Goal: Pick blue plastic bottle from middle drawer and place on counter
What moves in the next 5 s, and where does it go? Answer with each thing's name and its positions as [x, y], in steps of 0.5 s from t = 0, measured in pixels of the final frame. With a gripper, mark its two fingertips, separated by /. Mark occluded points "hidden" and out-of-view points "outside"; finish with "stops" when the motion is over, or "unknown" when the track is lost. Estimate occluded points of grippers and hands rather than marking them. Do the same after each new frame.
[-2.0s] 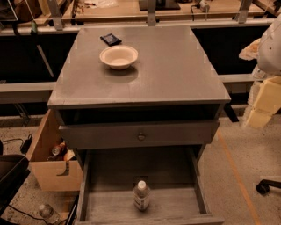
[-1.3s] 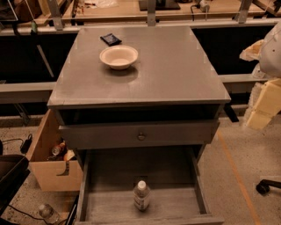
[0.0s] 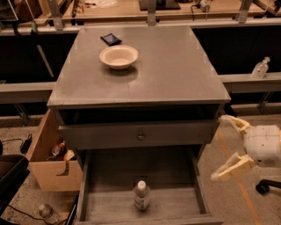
robot gripper with beige fingers: [220, 118]/[212, 178] [209, 130]/[199, 190] [196, 137]/[189, 198] [189, 139]/[183, 196] [176, 145]/[171, 197] [169, 152]/[163, 201] [162, 160]/[156, 209] [152, 163]/[147, 211] [146, 167]/[141, 208] [143, 172]/[138, 204] [140, 177]/[137, 197]

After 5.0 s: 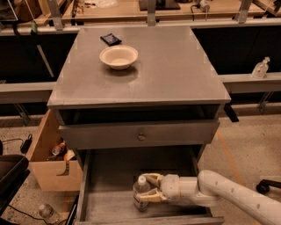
clear plastic bottle with white cap: [141, 193] [141, 193] [142, 189] [146, 181] [159, 165] [174, 147] [187, 127] [191, 114] [203, 87] [212, 64] [217, 50]
robot gripper with beige fingers: [140, 177]/[137, 197] [140, 177]/[137, 197] [140, 173]/[137, 192] [144, 164]/[140, 185] [159, 146]/[152, 167] [176, 126]/[166, 146] [191, 105]/[179, 123] [196, 93]/[182, 110] [208, 66]/[194, 81] [218, 44]/[204, 58] [224, 32]/[212, 44]

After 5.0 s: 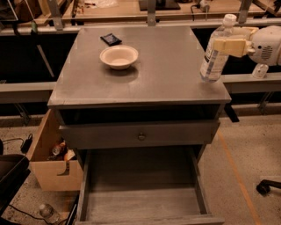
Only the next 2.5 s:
clear plastic bottle with white cap: [217, 50] [213, 49] [205, 50] [201, 49] stops
robot gripper with beige fingers: [224, 32]/[212, 44] [219, 31]/[207, 41] [212, 33]/[201, 42] [206, 33]/[195, 41] [205, 33]/[194, 42] [203, 34]/[192, 42]

